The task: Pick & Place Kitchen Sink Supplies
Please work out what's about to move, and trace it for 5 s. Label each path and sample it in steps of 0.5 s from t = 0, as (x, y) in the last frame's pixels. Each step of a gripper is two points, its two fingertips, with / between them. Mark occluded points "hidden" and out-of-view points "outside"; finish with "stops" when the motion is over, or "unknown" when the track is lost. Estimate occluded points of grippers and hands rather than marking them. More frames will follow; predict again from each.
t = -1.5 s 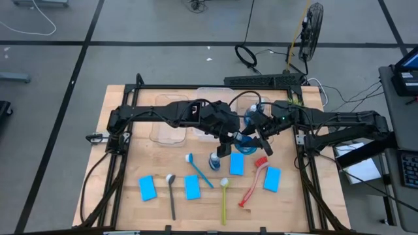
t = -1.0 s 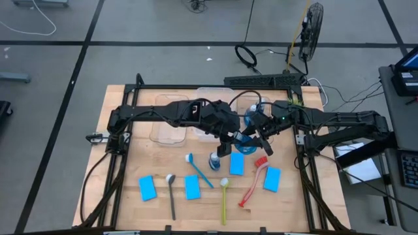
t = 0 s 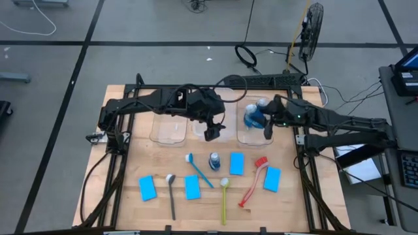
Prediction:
blue soap bottle with white cap: (255, 116) (253, 121) (251, 126) (248, 127) (247, 127) (245, 127) (245, 129) (246, 131) (248, 133) stops
robot's right gripper: (250, 116)/(253, 111) (251, 120)/(252, 115) (249, 124)/(251, 119) (246, 124)/(248, 119) (244, 123)/(246, 119) (242, 125)/(244, 121) (241, 126)/(243, 121) (240, 128)/(243, 122) (240, 129)/(242, 123) (243, 130)/(246, 123) (248, 131)/(250, 124)

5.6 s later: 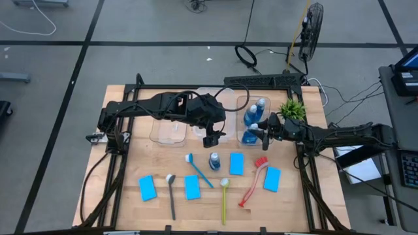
blue soap bottle with white cap: (250, 134) (250, 131) (249, 128) (247, 126) (246, 126) (245, 127) (246, 129) (248, 133) stops
robot's left gripper: (222, 117)/(225, 133) (223, 117)/(225, 132) (223, 116)/(225, 133) (223, 117)/(225, 132) (223, 116)/(225, 133) (223, 117)/(225, 132) (223, 116)/(225, 133) (223, 117)/(225, 132) (223, 117)/(225, 133) (220, 121)/(222, 136) (219, 128)/(220, 144)
robot's right gripper: (249, 129)/(251, 125) (250, 124)/(251, 120) (250, 121)/(252, 117) (245, 119)/(249, 115) (244, 118)/(248, 115) (243, 119)/(247, 116) (241, 123)/(246, 118) (241, 122)/(246, 117) (243, 119)/(248, 114) (246, 136)/(247, 127) (236, 154)/(237, 144)

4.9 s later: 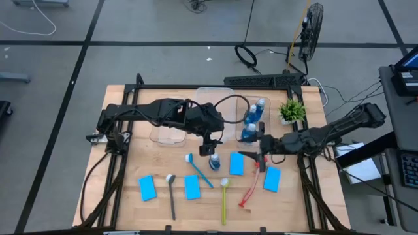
blue soap bottle with white cap: (214, 161) (214, 161) (214, 161) (214, 161) (214, 161) (214, 161) (214, 161) (213, 159) (221, 144) (245, 129) (269, 114)
robot's left gripper: (221, 126)/(221, 142) (209, 129)/(210, 146) (184, 136)/(184, 152) (170, 134)/(170, 149) stops
robot's right gripper: (238, 152)/(239, 142) (229, 160)/(230, 150) (219, 161)/(221, 152) (214, 158)/(217, 150) (212, 157)/(216, 149) (210, 157)/(214, 149) (211, 156)/(214, 150) (210, 153)/(212, 149) (225, 139)/(227, 133) (249, 123)/(251, 117) (273, 108)/(278, 104)

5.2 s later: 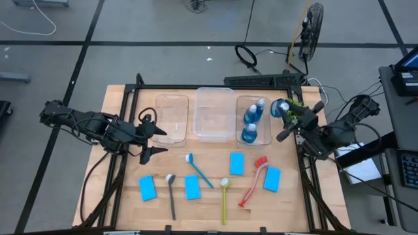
blue soap bottle with white cap: (279, 108) (274, 115) (269, 122) (267, 123) (264, 124) (262, 127) stops
robot's right gripper: (279, 106)/(284, 101) (274, 113)/(279, 110) (272, 118)/(277, 115) (269, 119)/(273, 116) (265, 118)/(270, 115) (262, 121)/(266, 118) (261, 121)/(265, 118) (260, 121)/(265, 117) (261, 116)/(267, 111) (264, 114)/(269, 107) (262, 121)/(265, 114)

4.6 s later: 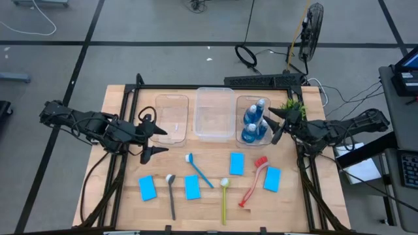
robot's left gripper: (168, 134)/(169, 149) (168, 134)/(169, 149) (163, 130)/(162, 145) (155, 128)/(154, 143) (158, 136)/(156, 149) (158, 139)/(154, 153) stops
robot's right gripper: (264, 115)/(268, 108) (261, 124)/(264, 116) (258, 137)/(260, 131) (258, 149)/(260, 143) (252, 165)/(253, 159) (247, 184)/(247, 179) (265, 201)/(268, 199) (267, 198)/(271, 198) (256, 195)/(260, 196) (253, 188)/(256, 189) (251, 193)/(251, 194)

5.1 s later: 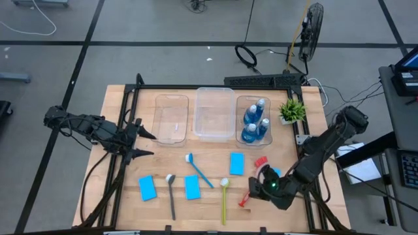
robot's right gripper: (249, 196)/(249, 196) (255, 190)/(255, 191) (254, 193)/(254, 193) (247, 199)/(247, 199) (249, 197)/(249, 197) (264, 183)/(264, 183) (265, 182)/(267, 182) (256, 181)/(265, 182) (252, 180)/(259, 181) (256, 178)/(262, 179) (257, 179)/(260, 179)

